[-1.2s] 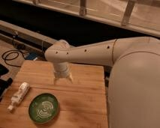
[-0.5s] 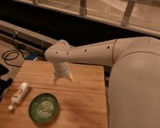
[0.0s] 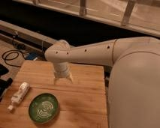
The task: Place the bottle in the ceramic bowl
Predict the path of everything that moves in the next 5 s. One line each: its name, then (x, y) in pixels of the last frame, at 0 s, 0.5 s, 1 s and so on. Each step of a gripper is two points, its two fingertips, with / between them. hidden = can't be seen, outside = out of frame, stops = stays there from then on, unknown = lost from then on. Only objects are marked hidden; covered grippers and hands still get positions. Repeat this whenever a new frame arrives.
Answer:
robot's right gripper: (57, 84)/(72, 83) (57, 84)/(72, 82) (57, 84)/(72, 82) (48, 81)/(64, 79) (38, 79)/(54, 77) (36, 80)/(51, 78) (25, 80)/(40, 77) (21, 80)/(36, 77) (18, 84)/(34, 79) (13, 87)/(29, 81) (16, 90)/(31, 85)

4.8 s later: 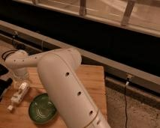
white-labeled plastic bottle: (20, 96) (20, 96) (18, 97) (18, 97) (19, 97) (19, 91) (25, 85) (35, 84) (38, 92) (39, 99) (39, 100)
robot's right gripper: (15, 89)/(31, 83) (15, 92)/(30, 87) (13, 95)/(28, 90) (16, 95)/(23, 92) (19, 93)/(20, 93) (18, 87)/(19, 86) (20, 78)/(22, 78) (35, 79)/(36, 79) (37, 88)/(38, 88) (37, 95)/(39, 95) (34, 96)/(42, 95)

